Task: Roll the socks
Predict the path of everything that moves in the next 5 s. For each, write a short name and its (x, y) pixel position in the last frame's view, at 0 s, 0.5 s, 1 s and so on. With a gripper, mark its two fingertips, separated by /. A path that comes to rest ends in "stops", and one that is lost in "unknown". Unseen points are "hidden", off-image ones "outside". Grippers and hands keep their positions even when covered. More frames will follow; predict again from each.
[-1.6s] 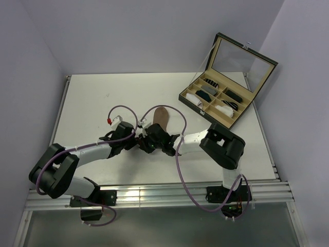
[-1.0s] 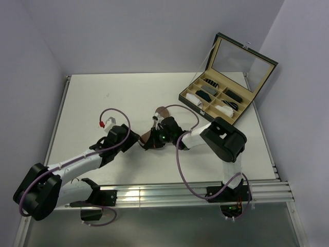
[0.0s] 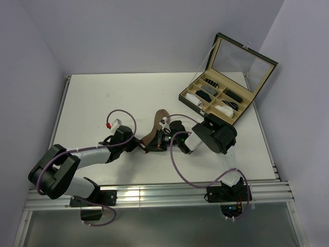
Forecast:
robot's left gripper: (139, 142)/(140, 141) (140, 141)/(141, 141) (140, 142)/(141, 141) (140, 142)/(141, 142) (139, 142)/(140, 141) (139, 141)/(140, 141) (133, 141)/(142, 134) (137, 142)/(143, 137) (141, 146)/(147, 142) (147, 143)/(148, 142) (147, 143)/(149, 142)
robot's right gripper: (146, 149)/(146, 149) (148, 147)/(151, 147) (144, 148)/(149, 145) (141, 149)/(145, 146) (141, 148)/(144, 146) (144, 147)/(144, 147) (145, 147)/(145, 147) (150, 148)/(150, 148) (151, 148)/(151, 148) (153, 147)/(154, 147) (154, 147)/(158, 145)

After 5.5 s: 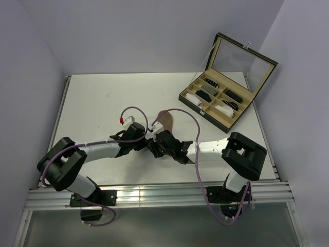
brown sock: (161, 131) (161, 131) (162, 132) (162, 132) (163, 133) (163, 133) (163, 133) (163, 133) (162, 134) (162, 135) (160, 138)
robot's left gripper: (147, 143)/(148, 142) (147, 143)/(148, 142) (143, 144)/(149, 140) (141, 144)/(150, 138) (144, 147)/(151, 142) (151, 144)/(152, 144) (151, 144)/(152, 144) (150, 144)/(150, 144) (148, 144)/(149, 143) (143, 145)/(150, 142) (139, 144)/(148, 138)
robot's right gripper: (151, 150)/(155, 146) (151, 149)/(153, 148) (153, 148)/(153, 148) (155, 150)/(155, 150) (157, 150)/(157, 150) (158, 150)/(158, 150) (161, 147)/(165, 146) (153, 150)/(158, 146) (151, 151)/(155, 148) (151, 150)/(151, 150) (151, 152)/(151, 152)

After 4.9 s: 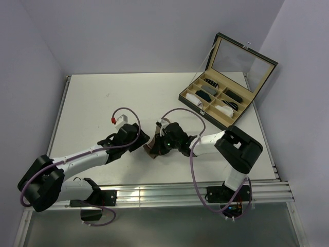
robot's left gripper: (140, 143)/(149, 137) (141, 148)/(149, 142) (145, 147)/(150, 143) (149, 144)/(151, 143) (148, 145)/(150, 143) (146, 145)/(148, 144) (144, 146)/(147, 144) (135, 146)/(145, 139) (138, 152)/(146, 146) (142, 151)/(148, 147) (147, 149)/(147, 149)
robot's right gripper: (151, 152)/(151, 152) (153, 151)/(153, 151) (154, 150)/(154, 150) (155, 149)/(157, 149) (153, 152)/(158, 149) (148, 154)/(153, 150) (150, 152)/(150, 152) (147, 153)/(147, 153) (150, 155)/(150, 155) (151, 155)/(151, 155) (152, 153)/(154, 154)

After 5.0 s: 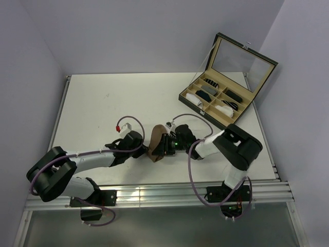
robot's left gripper: (147, 149)/(147, 149) (147, 148)/(147, 148) (146, 148)/(147, 148) (147, 148)/(147, 148) (143, 148)/(149, 145) (138, 148)/(148, 142) (141, 150)/(149, 145) (147, 147)/(150, 145) (149, 146)/(150, 145) stops
robot's right gripper: (152, 153)/(154, 153) (149, 155)/(154, 152) (147, 158)/(152, 153) (149, 158)/(154, 154) (152, 155)/(152, 155) (153, 153)/(153, 153) (153, 152)/(153, 152) (154, 152)/(154, 152) (158, 150)/(162, 148) (155, 155)/(161, 150) (151, 155)/(156, 150)

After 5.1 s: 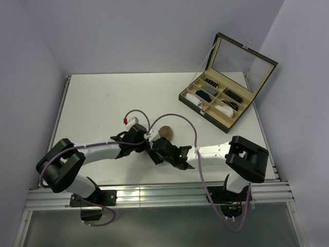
brown sock: (161, 142) (160, 142) (155, 144) stops
robot's left gripper: (149, 146)/(151, 145) (148, 145)/(149, 144) (139, 146)/(148, 142) (134, 148)/(144, 142) (135, 151)/(143, 144) (140, 146)/(142, 144) (143, 144)/(143, 144) (146, 144)/(146, 144) (146, 144)/(147, 143) (147, 142)/(147, 142) (137, 144)/(146, 140)
robot's right gripper: (151, 155)/(156, 150) (151, 154)/(155, 150) (149, 154)/(149, 154) (148, 153)/(148, 153) (148, 152)/(149, 152) (148, 153)/(149, 153) (153, 151)/(157, 149) (150, 154)/(154, 150) (149, 157)/(154, 150) (152, 154)/(153, 153) (151, 154)/(151, 154)

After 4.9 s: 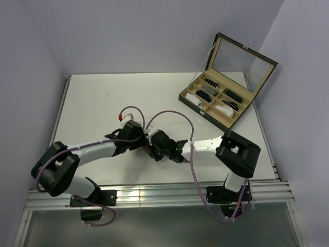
robot's left gripper: (139, 144)/(148, 140) (134, 144)/(144, 139) (137, 147)/(144, 142) (141, 144)/(143, 143) (146, 143)/(147, 142) (149, 143)/(150, 142) (149, 142)/(151, 142) (149, 142)/(151, 142) (150, 142)/(151, 142) (145, 142)/(150, 140) (135, 147)/(145, 142)
robot's right gripper: (151, 154)/(151, 154) (150, 154)/(150, 154) (149, 154)/(149, 154) (151, 151)/(154, 150) (148, 155)/(153, 150) (151, 155)/(157, 150) (152, 154)/(158, 148) (151, 152)/(157, 146) (152, 152)/(158, 146) (154, 147)/(154, 147) (150, 148)/(151, 148)

